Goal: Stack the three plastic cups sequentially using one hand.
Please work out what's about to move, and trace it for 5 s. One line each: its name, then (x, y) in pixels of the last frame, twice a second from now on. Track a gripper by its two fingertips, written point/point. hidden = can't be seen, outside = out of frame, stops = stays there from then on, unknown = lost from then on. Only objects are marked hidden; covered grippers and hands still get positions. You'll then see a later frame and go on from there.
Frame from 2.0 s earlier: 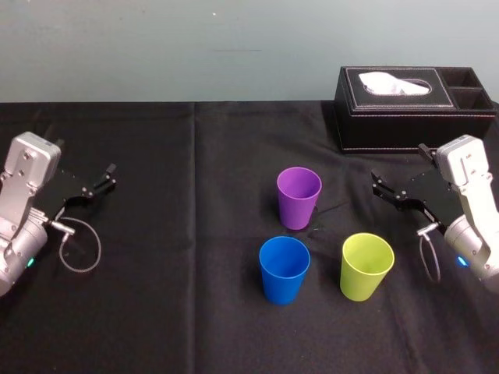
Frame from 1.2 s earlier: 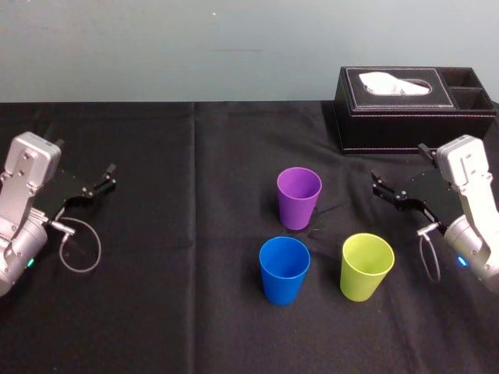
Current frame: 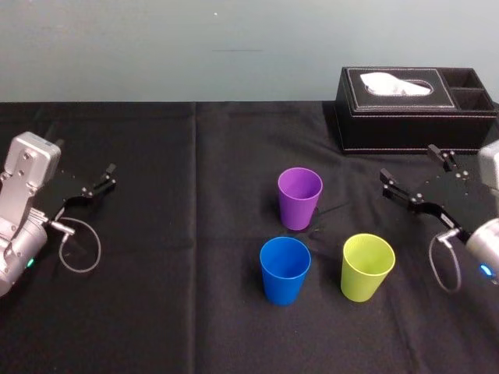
lime green plastic cup: (366, 266) (366, 266) (366, 266) (366, 266) (366, 266) (366, 266) (366, 263) (368, 260) (370, 258) (379, 249) (382, 216)
robot's right gripper: (383, 168)/(427, 147) (409, 195)/(450, 169) (402, 263)/(435, 225) (381, 301)/(410, 260) (368, 296)/(395, 258) (350, 284)/(377, 246) (341, 270)/(368, 235) (344, 265)/(365, 239) (345, 265)/(365, 239) (351, 258)/(373, 233) (359, 222)/(384, 197)

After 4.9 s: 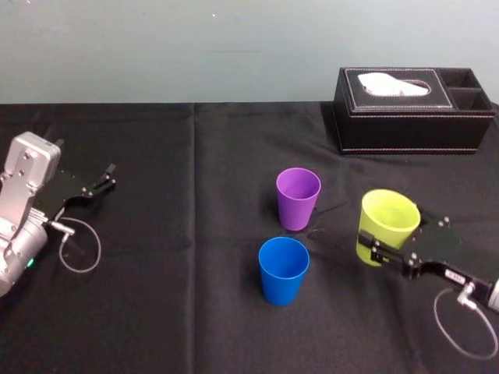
lime green plastic cup: (387, 226) (362, 177) (321, 157) (311, 155) (304, 160) (303, 168) (301, 178) (299, 192) stops
robot's right gripper: (360, 230)/(384, 205) (336, 182)/(361, 158) (297, 162)/(322, 139) (287, 157)/(311, 135) (280, 162)/(303, 141) (282, 170)/(305, 149) (279, 172)/(308, 145) (278, 173)/(310, 144) (311, 192)/(341, 159) (318, 280)/(338, 237) (298, 302)/(315, 257)

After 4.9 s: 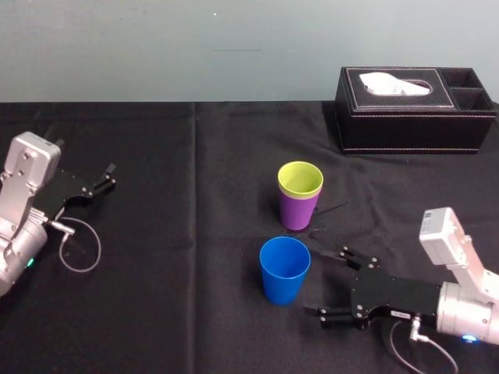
blue plastic cup: (284, 270) (283, 269) (282, 269) (281, 269) (280, 270) (282, 265) (285, 255) (302, 213) (316, 172) (308, 154) (304, 146)
robot's right gripper: (303, 301)/(320, 256) (280, 294)/(297, 249) (264, 291)/(281, 247) (266, 286)/(279, 251) (267, 284)/(279, 252) (267, 284)/(279, 252) (270, 272)/(283, 238) (293, 223)/(308, 191) (300, 183)/(317, 154) (294, 164)/(311, 138) (290, 154)/(307, 131)

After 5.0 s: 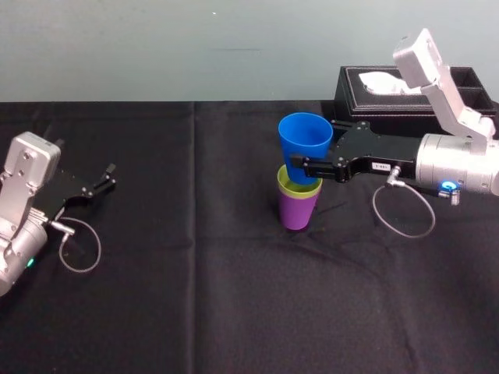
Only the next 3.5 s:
blue plastic cup: (304, 146) (304, 153) (304, 157) (302, 170) (299, 188) stops
robot's right gripper: (290, 154)/(307, 131) (290, 161)/(307, 138) (290, 166)/(306, 144) (288, 169)/(309, 140) (287, 170)/(311, 139) (311, 166)/(337, 135) (368, 180)/(402, 151) (385, 204)/(419, 180)

